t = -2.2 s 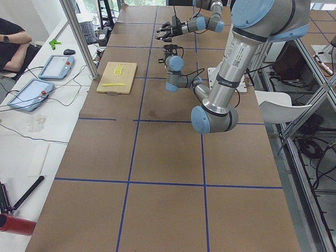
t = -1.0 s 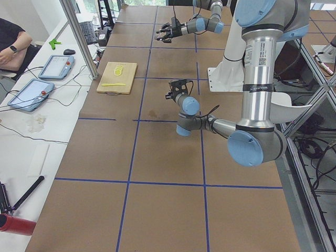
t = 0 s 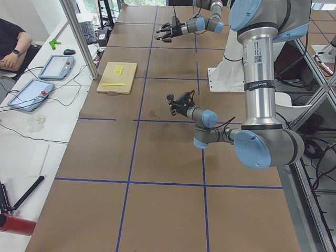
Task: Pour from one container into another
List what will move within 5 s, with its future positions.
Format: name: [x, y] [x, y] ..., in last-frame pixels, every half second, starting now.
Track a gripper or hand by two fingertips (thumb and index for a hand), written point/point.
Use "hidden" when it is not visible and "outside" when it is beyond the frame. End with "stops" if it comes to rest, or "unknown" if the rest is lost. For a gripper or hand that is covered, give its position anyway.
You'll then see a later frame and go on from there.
steel jigger: [170, 101] [171, 108] [172, 110] [173, 110] [173, 111] [171, 115] [170, 118] stops
robot's left gripper: [170, 104]/[172, 102] [170, 110]/[172, 108] [167, 113]/[169, 110] [169, 112]/[170, 109] [171, 114]/[172, 112] [167, 118]/[169, 115] [167, 120]/[169, 118] stops

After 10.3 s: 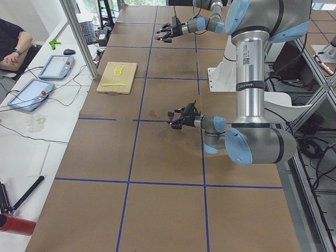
person's hand with wristwatch: [4, 58]/[6, 63] [4, 58]/[6, 63] [4, 58]/[6, 63] [4, 58]/[6, 63] [4, 58]/[6, 63] [4, 58]/[6, 63] [4, 58]/[6, 63] [2, 57]/[2, 62] [0, 56]/[0, 61] stops
robot's left gripper: [167, 121]/[174, 110] [167, 115]/[174, 104] [162, 114]/[170, 103] [150, 119]/[160, 110] [138, 129]/[148, 121] [126, 149]/[136, 138] [126, 164]/[134, 149] [139, 180]/[142, 164] [137, 190]/[142, 171] [136, 187]/[142, 168] [135, 186]/[141, 167]

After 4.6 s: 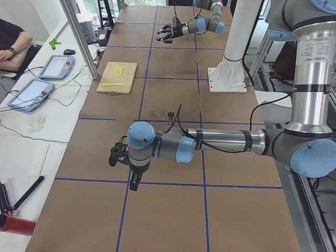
small clear glass: [160, 35] [160, 35] [160, 35] [160, 35] [161, 35] [162, 35] [164, 35] [166, 35] [169, 37] [171, 40] [172, 41]
robot's left gripper: [135, 186]/[142, 167] [135, 187]/[141, 168] [142, 191]/[147, 171] [147, 191]/[151, 171] stops
robot's right gripper: [159, 40]/[158, 34] [159, 40]/[158, 34] [159, 40]/[158, 34] [159, 39]/[158, 34] [159, 39]/[159, 33] [161, 38]/[161, 33] [163, 36]/[163, 31] [165, 38]/[165, 34] [168, 41]/[168, 38] [169, 43]/[170, 40] [170, 44]/[171, 41]

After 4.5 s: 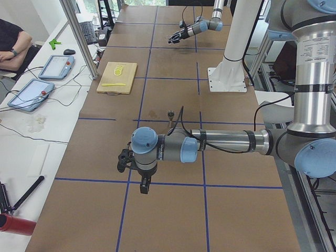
person's hand with wristwatch: [0, 55]/[0, 60] [0, 54]/[0, 59] [0, 53]/[0, 59] [0, 53]/[0, 59] [0, 54]/[0, 60] [0, 54]/[0, 60] [0, 56]/[0, 62] [1, 59]/[1, 66] [5, 55]/[6, 60] [6, 53]/[6, 58] [5, 52]/[5, 57]
robot's right gripper: [169, 43]/[169, 39] [170, 44]/[170, 41] [172, 45]/[172, 42] [172, 46]/[172, 43] [172, 46]/[172, 43] [172, 47]/[173, 42] [172, 45]/[173, 40] [172, 41]/[172, 35] [168, 38]/[168, 31] [161, 31]/[160, 24] [161, 17]/[159, 11]

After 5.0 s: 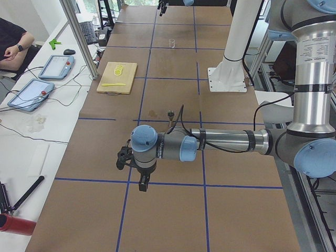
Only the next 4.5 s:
robot's right gripper: [161, 16]/[159, 10] [167, 6]/[166, 1] [174, 8]/[174, 3] stops

